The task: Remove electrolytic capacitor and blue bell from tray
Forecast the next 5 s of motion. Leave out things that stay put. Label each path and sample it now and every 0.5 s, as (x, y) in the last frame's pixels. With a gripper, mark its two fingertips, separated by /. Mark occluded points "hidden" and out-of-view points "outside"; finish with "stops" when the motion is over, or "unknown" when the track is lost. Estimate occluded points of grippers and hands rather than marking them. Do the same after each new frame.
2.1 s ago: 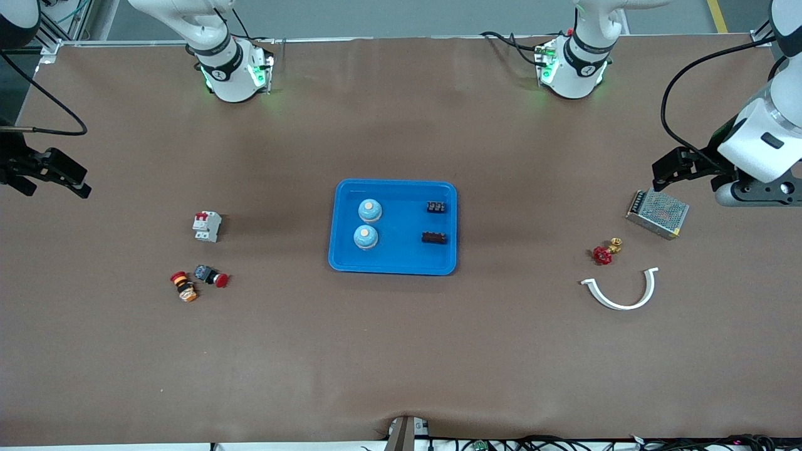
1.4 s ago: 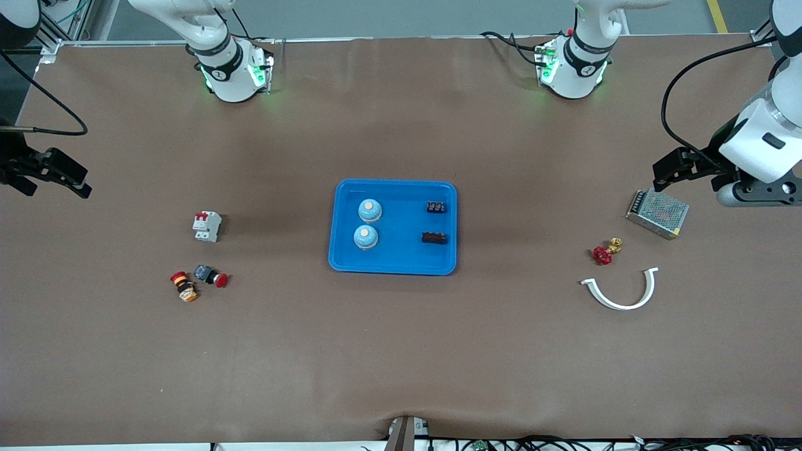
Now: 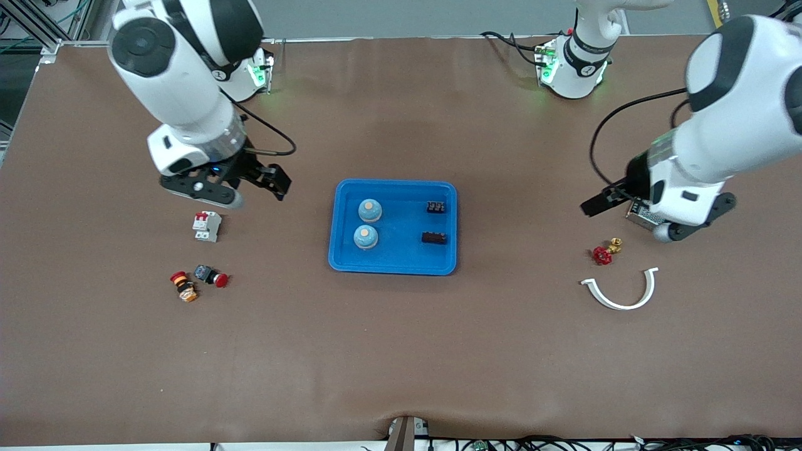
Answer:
robot's left gripper: (586, 210)/(622, 189) (523, 224)/(549, 194) (478, 215)/(496, 183) (456, 202)/(469, 170) (444, 202)/(455, 171) (437, 208)/(447, 178) (434, 211)/(444, 181) (435, 223)/(443, 194) (432, 226)/(439, 196) (426, 223)/(433, 194) (426, 223)/(434, 194)
robot's right gripper: (239, 185)/(280, 196) (300, 197)/(339, 206) (326, 216)/(362, 223) (340, 234)/(374, 238) (337, 239)/(371, 243) (340, 239)/(373, 242) (343, 240)/(375, 243) (345, 240)/(377, 243) (346, 241)/(378, 244) (350, 239)/(381, 241) (355, 241)/(377, 242)

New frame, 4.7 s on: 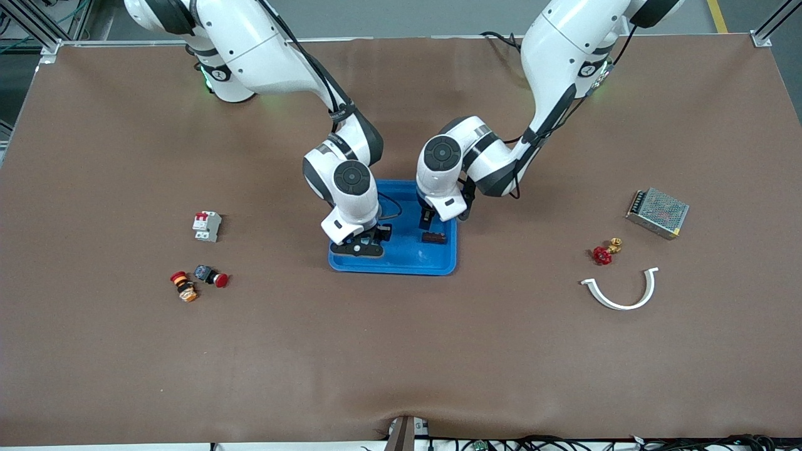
blue bell: hidden hidden hidden hidden (140, 254) (116, 252) (104, 251) (123, 248) (132, 245) (142, 245) (149, 247)
robot's left gripper: (426, 223)/(433, 193) (427, 223)/(434, 194) (428, 223)/(435, 195) (430, 218)/(434, 201) (430, 215)/(433, 205) (431, 222)/(434, 211) (461, 231)/(468, 220) (500, 234)/(511, 227) (542, 237)/(554, 232) (574, 233)/(587, 230) (572, 227)/(584, 225)
robot's right gripper: (354, 240)/(378, 242) (354, 242)/(376, 244) (334, 238)/(359, 239) (237, 243)/(266, 237) (134, 259)/(164, 246) (90, 259)/(117, 244) (92, 260)/(116, 244) (111, 259)/(134, 244) (121, 252)/(143, 238) (130, 253)/(151, 239) (136, 255)/(157, 242)

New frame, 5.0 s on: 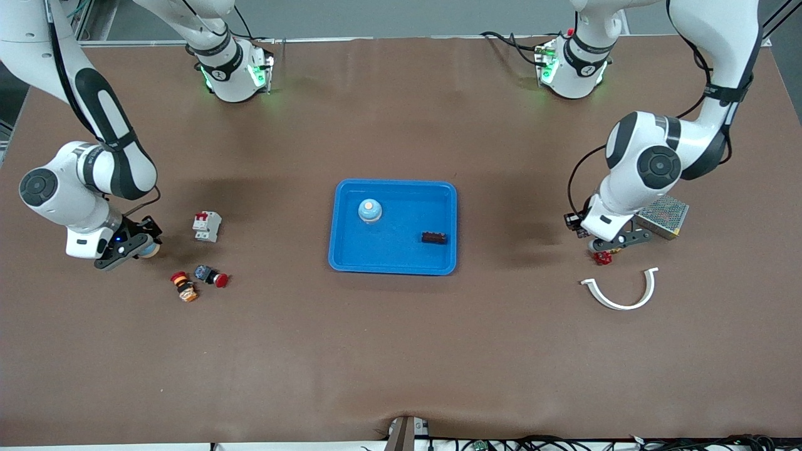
robot's left gripper: (574, 228)/(586, 225) (557, 221)/(569, 220) (551, 218)/(563, 219) (542, 221)/(554, 222) (539, 222)/(551, 223) (539, 223)/(552, 224) (535, 226)/(567, 224) (529, 242)/(558, 229) (513, 253)/(530, 226) (480, 243)/(488, 213) (459, 238)/(460, 207)
robot's right gripper: (136, 255)/(157, 242) (140, 255)/(161, 242) (144, 255)/(164, 242) (137, 258)/(166, 240) (116, 249)/(148, 232) (113, 232)/(154, 221) (185, 221)/(228, 219) (264, 226)/(304, 229) (316, 223)/(351, 226) (338, 215)/(372, 216) (351, 212)/(383, 214)

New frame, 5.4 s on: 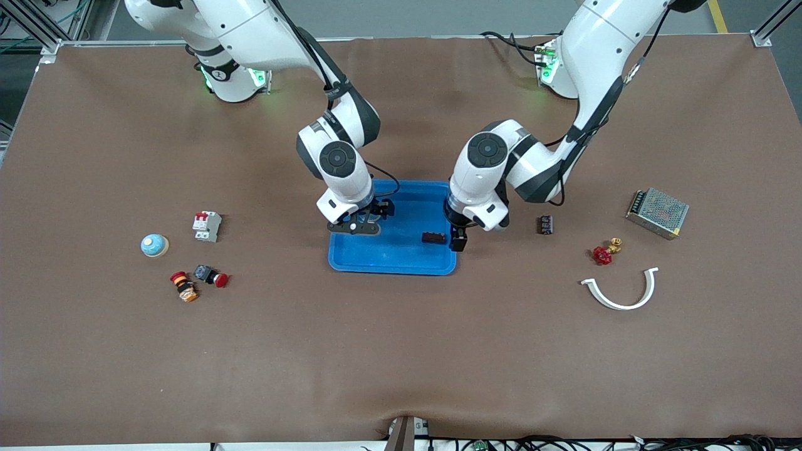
blue bell: (370, 210) hidden hidden hidden hidden hidden (263, 220) (249, 231) (243, 242) (245, 249) (250, 252)
robot's left gripper: (452, 247)/(450, 216) (436, 247)/(434, 217) (433, 251)/(432, 221) (435, 251)/(434, 222) (435, 251)/(435, 223) (434, 243)/(435, 234) (438, 243)/(440, 233) (443, 235)/(448, 226) (469, 239)/(478, 233) (503, 256)/(513, 251) (522, 260)/(532, 258)
robot's right gripper: (353, 214)/(384, 216) (354, 214)/(385, 215) (353, 215)/(383, 216) (358, 216)/(379, 217) (359, 215)/(380, 216) (329, 205)/(353, 204) (262, 225)/(287, 222) (230, 241)/(254, 235) (233, 251)/(257, 245) (235, 260)/(257, 254) (242, 263)/(263, 257)

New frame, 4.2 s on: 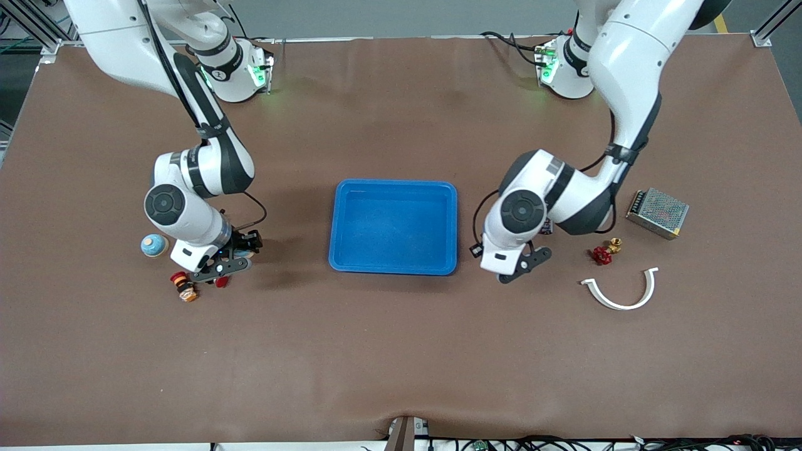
robot's left gripper: (487, 248)/(497, 242) (510, 259)/(520, 255) (534, 262)/(545, 262) (545, 263)/(556, 263) (543, 264)/(554, 265) (540, 266)/(551, 267) (539, 267)/(549, 268) (531, 267)/(559, 267) (534, 268)/(568, 267) (543, 273)/(578, 272) (554, 284)/(591, 281)
robot's right gripper: (232, 256)/(255, 250) (239, 263)/(261, 257) (241, 264)/(264, 257) (230, 258)/(263, 249) (189, 223)/(227, 214) (122, 163)/(170, 162) (30, 168)/(82, 172) (19, 188)/(67, 192) (32, 209)/(84, 210) stops

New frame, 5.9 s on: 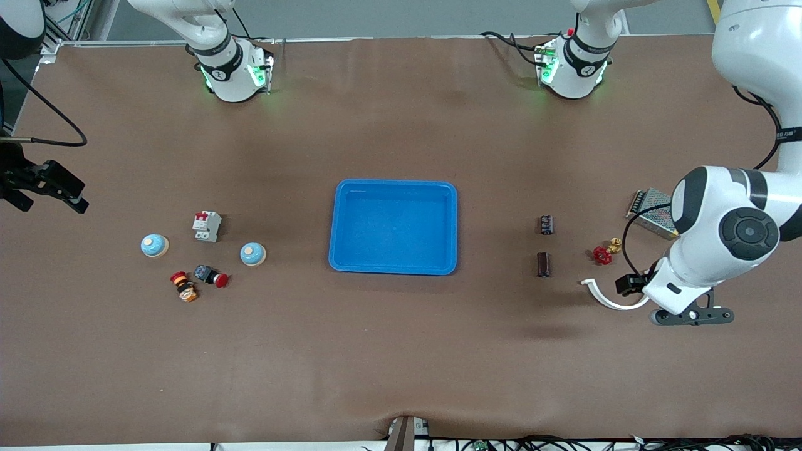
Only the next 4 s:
robot's left gripper: (627, 293)/(669, 290) (649, 280)/(694, 276) (672, 240)/(722, 239) (681, 210)/(734, 209) (690, 187)/(745, 187) (715, 170)/(774, 169) stops
robot's right gripper: (32, 208)/(84, 210) (31, 207)/(83, 209) (30, 206)/(82, 208) (25, 205)/(77, 208) (19, 205)/(72, 207) stops

